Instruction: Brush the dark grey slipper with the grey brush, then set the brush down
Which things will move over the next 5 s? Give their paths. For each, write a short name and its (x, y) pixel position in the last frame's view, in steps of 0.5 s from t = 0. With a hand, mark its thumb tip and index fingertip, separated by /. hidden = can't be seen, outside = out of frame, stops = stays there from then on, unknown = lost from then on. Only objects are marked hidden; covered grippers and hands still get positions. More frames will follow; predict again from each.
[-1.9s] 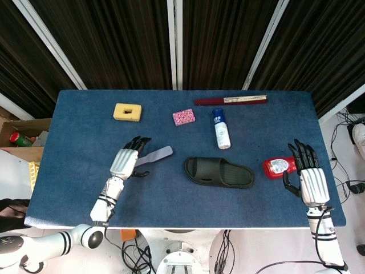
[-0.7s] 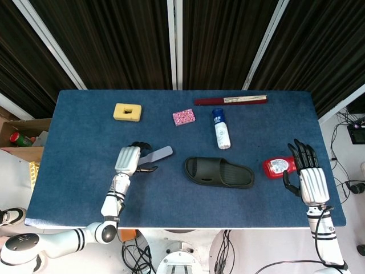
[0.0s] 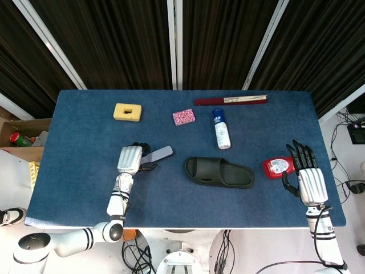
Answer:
grey brush: (147, 159) (147, 158) (148, 159) (147, 155) (146, 153) (146, 150) (153, 150) (162, 150) (180, 161) (187, 162) (186, 163)
left robot hand: (156, 165)/(149, 152) (155, 163)/(148, 152) (156, 162)/(148, 152) (154, 162)/(149, 150) (154, 159)/(150, 147) (154, 156)/(150, 144) (160, 156)/(156, 144) (167, 157)/(164, 144) (185, 169)/(183, 155) (192, 169)/(189, 156) (191, 170)/(188, 157)
right robot hand: (284, 171)/(287, 144) (285, 171)/(287, 144) (285, 171)/(287, 144) (283, 172)/(285, 145) (282, 173)/(284, 145) (282, 173)/(284, 146) (275, 178)/(274, 151) (257, 186)/(249, 163) (248, 192)/(237, 173) (247, 194)/(235, 178) (248, 194)/(236, 178)

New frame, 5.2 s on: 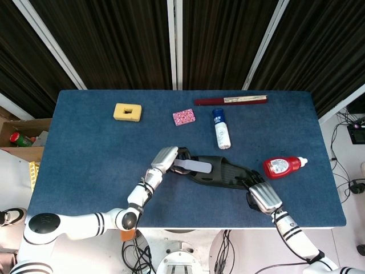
grey brush: (185, 164) (184, 178) (185, 170) (185, 170) (179, 173) (153, 160) (139, 160) (137, 160) (136, 161) (135, 159) (136, 157)
left robot hand: (190, 171)/(188, 158) (187, 185)/(188, 172) (189, 177)/(189, 164) (189, 177)/(188, 164) (182, 180)/(184, 167) (157, 168)/(157, 155) (144, 168)/(143, 155) (142, 168)/(142, 154) (141, 169)/(141, 156) (140, 166)/(142, 154) (139, 162)/(144, 150)
right robot hand: (248, 194)/(236, 178) (249, 193)/(237, 177) (250, 192)/(237, 176) (250, 192)/(238, 176) (251, 191)/(240, 173) (255, 185)/(247, 161) (264, 176)/(260, 151) (263, 176)/(260, 150) (265, 176)/(261, 150) stops

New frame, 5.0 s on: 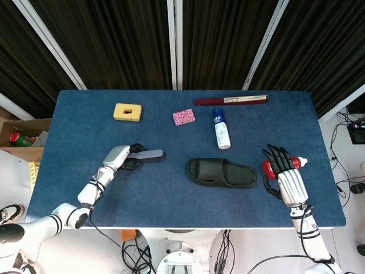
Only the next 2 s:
left robot hand: (139, 162)/(144, 150) (139, 164)/(145, 148) (140, 165)/(146, 145) (126, 166)/(125, 137) (106, 166)/(95, 133)
right robot hand: (265, 175)/(263, 150) (265, 176)/(262, 150) (265, 175)/(262, 149) (275, 178)/(274, 152) (289, 182)/(290, 156)

